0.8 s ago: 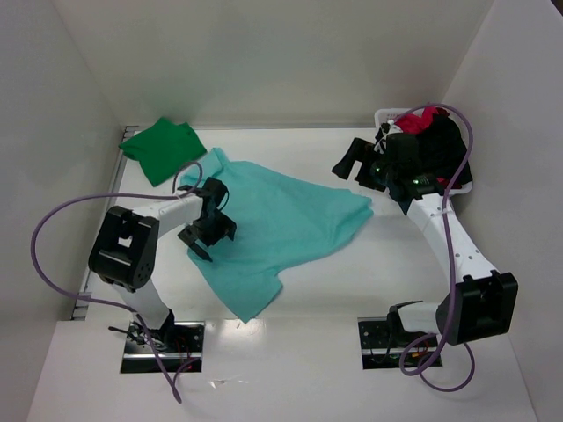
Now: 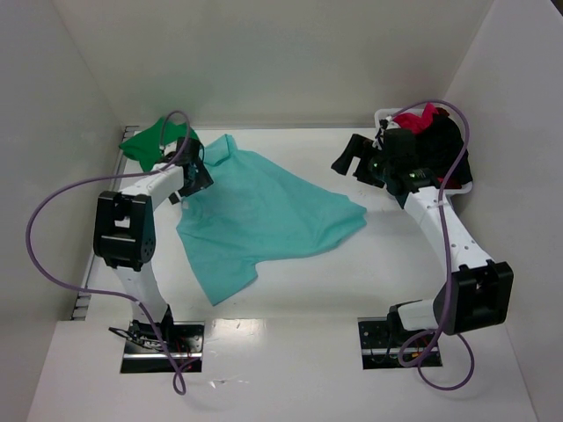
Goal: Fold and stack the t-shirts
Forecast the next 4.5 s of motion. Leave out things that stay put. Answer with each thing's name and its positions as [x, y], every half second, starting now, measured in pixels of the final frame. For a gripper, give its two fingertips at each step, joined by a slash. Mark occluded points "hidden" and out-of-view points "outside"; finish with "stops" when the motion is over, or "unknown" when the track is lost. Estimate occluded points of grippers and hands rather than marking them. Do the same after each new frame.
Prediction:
teal t-shirt: [255, 215] [255, 215] [255, 215] [255, 215] [255, 215] [255, 215] [258, 210] [258, 205] [254, 202] [252, 200]
robot's left gripper: [180, 200]/[204, 187] [174, 203]/[200, 188] [203, 269]/[228, 254] [197, 288]/[217, 266] [196, 299]/[215, 279] [204, 287]/[210, 280] [208, 253]/[208, 253] [196, 222]/[196, 222] [176, 182]/[176, 182] [180, 182]/[180, 182]
robot's right gripper: [333, 166]/[357, 174] [330, 167]/[354, 176] [321, 180]/[344, 188] [321, 179]/[345, 187] [322, 179]/[345, 187] [322, 178]/[346, 185] [323, 177]/[347, 185] [324, 178]/[348, 185] [327, 188]/[351, 198] [304, 230]/[330, 240]

